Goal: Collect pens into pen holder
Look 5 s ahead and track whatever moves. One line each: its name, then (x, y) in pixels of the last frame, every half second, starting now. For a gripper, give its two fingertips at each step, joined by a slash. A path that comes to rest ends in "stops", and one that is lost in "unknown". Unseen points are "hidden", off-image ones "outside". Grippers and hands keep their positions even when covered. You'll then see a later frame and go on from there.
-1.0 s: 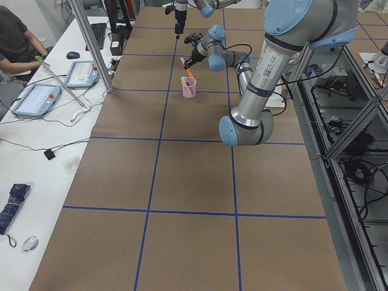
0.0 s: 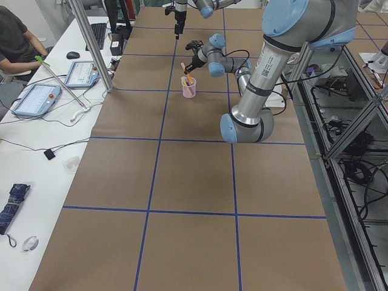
orange highlighter pen: (187, 74) (190, 80) (191, 84) hidden hidden hidden (191, 84) stops
robot's left gripper: (186, 74)/(187, 73) (184, 74)/(188, 72) (182, 80)/(189, 76) (175, 108)/(183, 101) (169, 153)/(174, 138) (162, 202)/(167, 183) (167, 204)/(170, 184) (166, 203)/(167, 183) (172, 207)/(172, 187) (170, 206)/(171, 185) (170, 204)/(171, 184)
robot's right gripper: (178, 40)/(181, 35) (178, 40)/(181, 35) (176, 37)/(179, 32) (173, 28)/(175, 22) (176, 16)/(177, 11) (183, 11)/(183, 7) (183, 11)/(183, 7) (184, 12)/(185, 7) stops

